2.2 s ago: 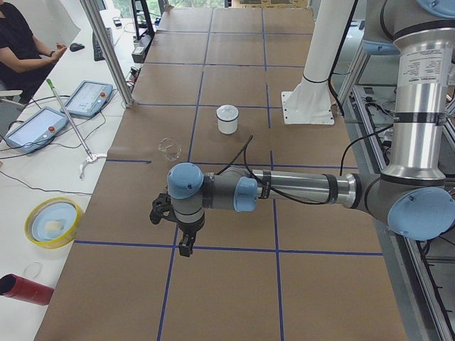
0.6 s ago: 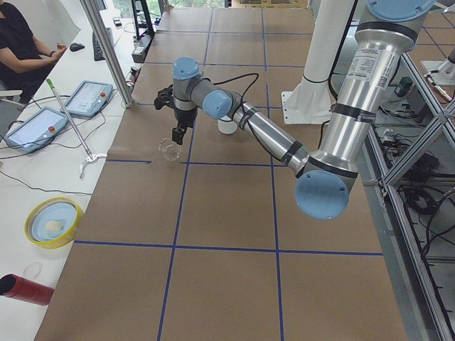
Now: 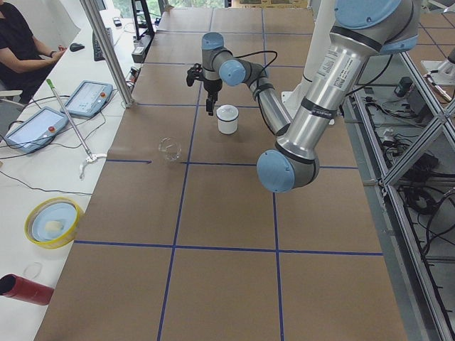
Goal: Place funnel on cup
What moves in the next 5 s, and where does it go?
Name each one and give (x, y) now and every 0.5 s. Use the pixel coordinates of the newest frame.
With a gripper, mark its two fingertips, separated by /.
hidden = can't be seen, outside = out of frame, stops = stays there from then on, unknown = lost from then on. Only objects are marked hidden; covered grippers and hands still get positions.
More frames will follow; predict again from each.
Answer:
white round lid: (227, 112) (227, 112) (227, 112) (227, 112) (227, 112) (227, 112) (226, 110) (225, 106) (224, 112) (225, 128) (226, 141)
robot's left gripper: (211, 116)/(215, 103) (226, 111)/(227, 99) (227, 113)/(227, 102) (227, 113)/(227, 106) (227, 113)/(227, 106) (228, 112)/(228, 106) (229, 110)/(229, 106) (228, 106)/(228, 101) (222, 106)/(223, 101) (226, 130)/(227, 124) (228, 143)/(229, 137)

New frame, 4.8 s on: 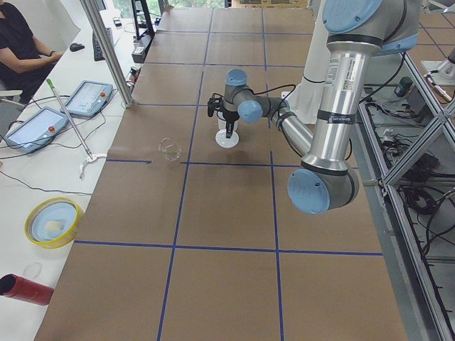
white round lid: (227, 139) (225, 143) (224, 148) stops
clear glass funnel: (170, 148) (170, 148) (170, 148) (170, 148) (170, 148) (170, 148) (170, 148) (170, 148) (170, 147) (171, 146) (175, 133)
robot's left gripper: (228, 137)/(229, 132) (226, 146)/(227, 141) (224, 150)/(225, 139) (212, 143)/(214, 129) (196, 141)/(193, 125) (184, 149)/(179, 132) (173, 147)/(166, 131) (170, 144)/(165, 132) (168, 140)/(166, 137) (166, 135)/(166, 135) (166, 121)/(166, 120)

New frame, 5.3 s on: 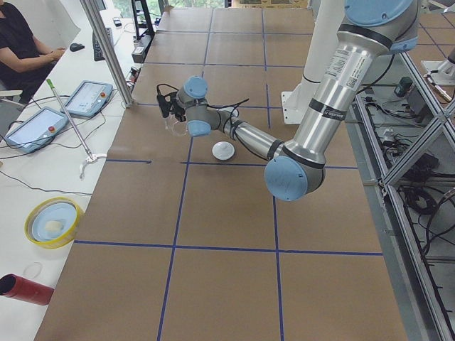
clear glass funnel: (177, 125) (191, 108) (206, 97) (220, 97) (226, 101) (227, 108) (227, 112) stops
robot's left gripper: (174, 113)/(174, 112) (188, 96)/(187, 95) (208, 89)/(208, 89) (224, 90)/(224, 89) (227, 95)/(227, 94) (228, 98)/(228, 96) (226, 103)/(226, 92) (201, 103)/(202, 88) (167, 129)/(174, 112) (152, 178)/(164, 160) (174, 227)/(186, 206)

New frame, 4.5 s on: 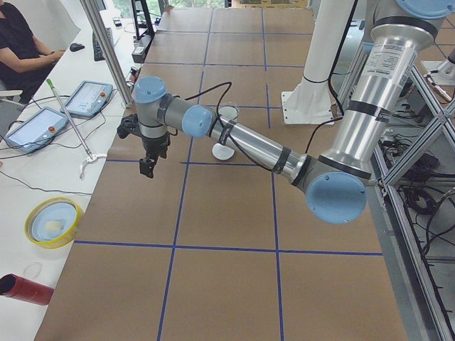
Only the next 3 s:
robot's left gripper: (152, 175)/(164, 157) (172, 225)/(184, 204) (186, 251)/(194, 226) (187, 256)/(194, 230) stops

